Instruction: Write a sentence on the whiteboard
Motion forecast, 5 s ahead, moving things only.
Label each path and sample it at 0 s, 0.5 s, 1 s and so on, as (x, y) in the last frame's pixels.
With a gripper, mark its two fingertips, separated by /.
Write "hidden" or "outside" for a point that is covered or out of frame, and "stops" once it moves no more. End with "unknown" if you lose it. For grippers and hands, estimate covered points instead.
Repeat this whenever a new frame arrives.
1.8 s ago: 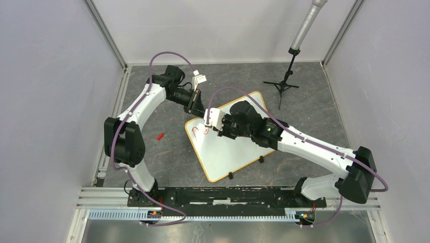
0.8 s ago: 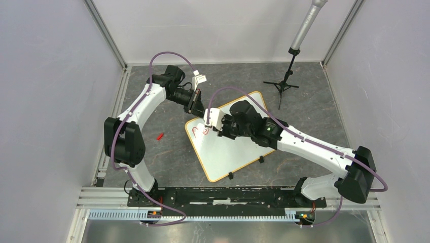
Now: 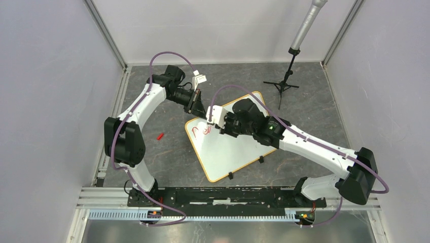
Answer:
red marker with white barrel: (220, 129) (220, 129) (221, 131) (222, 131) (223, 127) (225, 128) (224, 127) (225, 127) (226, 126) stops

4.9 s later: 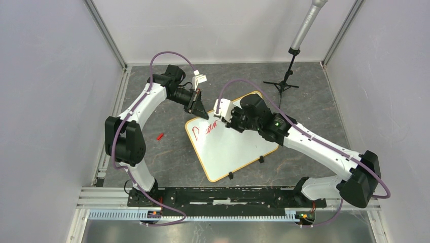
red marker with white barrel: (227, 123) (228, 128) (229, 122) (229, 121) (228, 122) (227, 123) (229, 125) (232, 126) (230, 125) (237, 117) (239, 115)
robot's right gripper: (226, 120)/(227, 119) (227, 126)/(227, 125) (228, 120)/(229, 119) (229, 119)/(229, 117) (228, 119)/(229, 117) (227, 119)/(228, 118) (228, 122)/(228, 121) (231, 123)/(231, 122) (225, 126)/(226, 125) (233, 117)/(234, 116) (237, 115)/(238, 114)

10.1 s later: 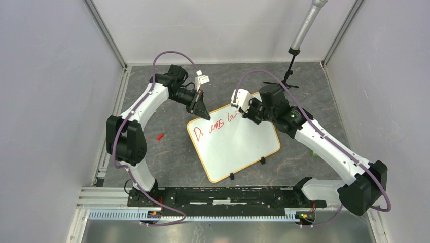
robot's right gripper: (243, 113)/(244, 111) (244, 115)/(244, 113) (246, 113)/(246, 111) (247, 111)/(247, 110) (248, 119)/(248, 118) (243, 119)/(243, 118) (249, 107)/(249, 106) (249, 111)/(250, 110) (250, 115)/(251, 114) (250, 111)/(251, 109) (252, 110)/(252, 109)

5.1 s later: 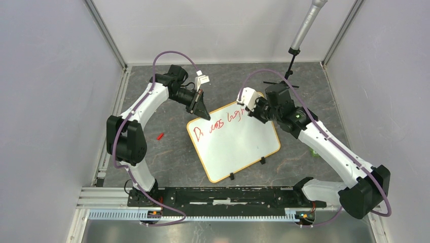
red marker with white barrel: (249, 113) (251, 115) (253, 107) (253, 108) (255, 112) (254, 106) (243, 114) (238, 116) (238, 116) (243, 115) (249, 110)
robot's right gripper: (252, 111)/(252, 110) (253, 114)/(254, 113) (255, 105)/(256, 104) (254, 105)/(255, 104) (257, 112)/(257, 111) (253, 104)/(254, 102) (240, 114)/(241, 113) (239, 115)/(240, 114) (240, 114)/(240, 113) (246, 111)/(246, 110) (251, 108)/(251, 107)

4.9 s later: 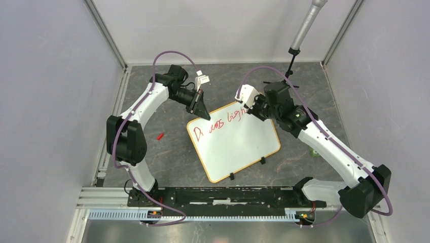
red marker with white barrel: (249, 110) (249, 110) (251, 108) (252, 107) (248, 111) (240, 120) (230, 132) (228, 142) (226, 152) (223, 154) (222, 154)
robot's left gripper: (210, 119)/(211, 119) (210, 119)/(211, 119) (210, 119)/(210, 119) (210, 119)/(210, 119) (210, 119)/(210, 119) (210, 120)/(212, 121) (204, 122)/(207, 124) stops
robot's right gripper: (251, 108)/(251, 107) (252, 107)/(253, 106) (254, 106)/(255, 105) (257, 105)/(258, 104) (251, 104)/(252, 103) (244, 110)/(244, 109) (229, 131)/(229, 130) (229, 149)/(229, 148) (224, 152)/(224, 150) (222, 152)/(222, 150) (224, 148)/(224, 147)

